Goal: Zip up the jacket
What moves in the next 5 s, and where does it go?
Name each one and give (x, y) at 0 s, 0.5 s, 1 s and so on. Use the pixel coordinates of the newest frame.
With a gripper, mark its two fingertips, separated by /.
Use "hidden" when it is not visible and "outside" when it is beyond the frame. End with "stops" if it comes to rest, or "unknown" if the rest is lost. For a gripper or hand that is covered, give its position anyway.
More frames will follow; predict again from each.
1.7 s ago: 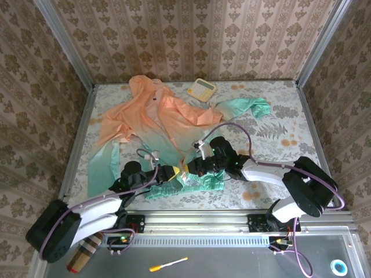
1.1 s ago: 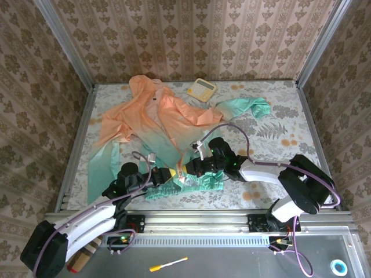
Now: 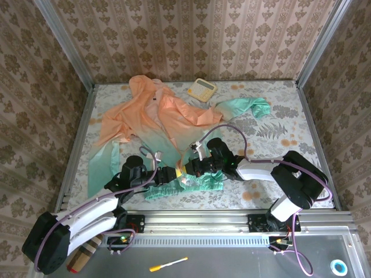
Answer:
robot's left gripper: (177, 175)/(180, 174) (176, 177)/(180, 176) (178, 179)/(178, 179) (178, 180)/(179, 180) (178, 185)/(178, 185) (178, 183)/(178, 183) stops
robot's right gripper: (183, 168)/(183, 168) (183, 168)/(183, 168) (183, 168)/(183, 168) (186, 168)/(186, 168) (188, 164)/(192, 162) (189, 182)/(191, 176) (188, 187)/(190, 179) (185, 181)/(186, 174) (186, 179)/(187, 176) stops

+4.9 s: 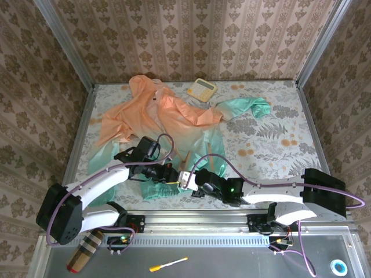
robot's left gripper: (180, 181)/(180, 181) (179, 182)/(179, 182) (179, 183)/(179, 183) (177, 183)/(178, 183) (171, 181)/(177, 181) (174, 188)/(180, 188) (180, 183)/(180, 183) (178, 184)/(178, 184) (176, 187)/(176, 187) (173, 189)/(173, 189) (170, 190)/(170, 190)
robot's right gripper: (186, 178)/(187, 177) (187, 177)/(188, 175) (184, 178)/(185, 176) (184, 178)/(184, 178) (184, 180)/(184, 180) (184, 179)/(184, 179) (184, 179)/(184, 179) (181, 176)/(181, 176) (184, 168)/(184, 168) (186, 155)/(186, 155) (186, 144)/(186, 144)

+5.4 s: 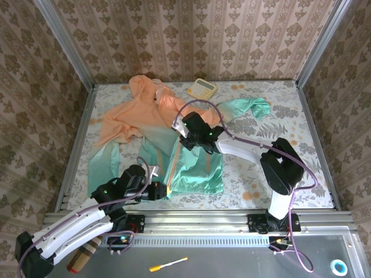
robot's left gripper: (168, 191)/(168, 191) (167, 191)/(167, 191) (166, 192)/(166, 192) (164, 193)/(164, 193) (162, 194)/(162, 194) (161, 195)/(161, 195) (158, 194)/(158, 194) (155, 196)/(155, 196) (151, 197)/(152, 197) (145, 193)/(146, 192) (138, 173)/(145, 170)
robot's right gripper: (184, 135)/(184, 135) (181, 122)/(181, 122) (179, 114)/(179, 114) (177, 98)/(177, 98) (184, 84)/(184, 84) (191, 75)/(191, 75) (191, 73)/(191, 73) (195, 71)/(195, 71) (195, 71)/(195, 71) (189, 75)/(192, 74) (186, 77)/(192, 74)

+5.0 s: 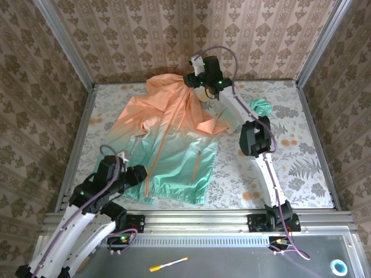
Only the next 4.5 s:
robot's left gripper: (138, 174)/(145, 171) (129, 143)/(141, 140) (112, 133)/(134, 132) (111, 140)/(133, 141) (113, 140)/(134, 141) (113, 133)/(133, 133) stops
robot's right gripper: (186, 77)/(192, 74) (207, 98)/(215, 94) (242, 126)/(260, 121) (255, 138)/(278, 139) (255, 135)/(276, 137) (248, 133)/(268, 133) (248, 127)/(268, 127) stops

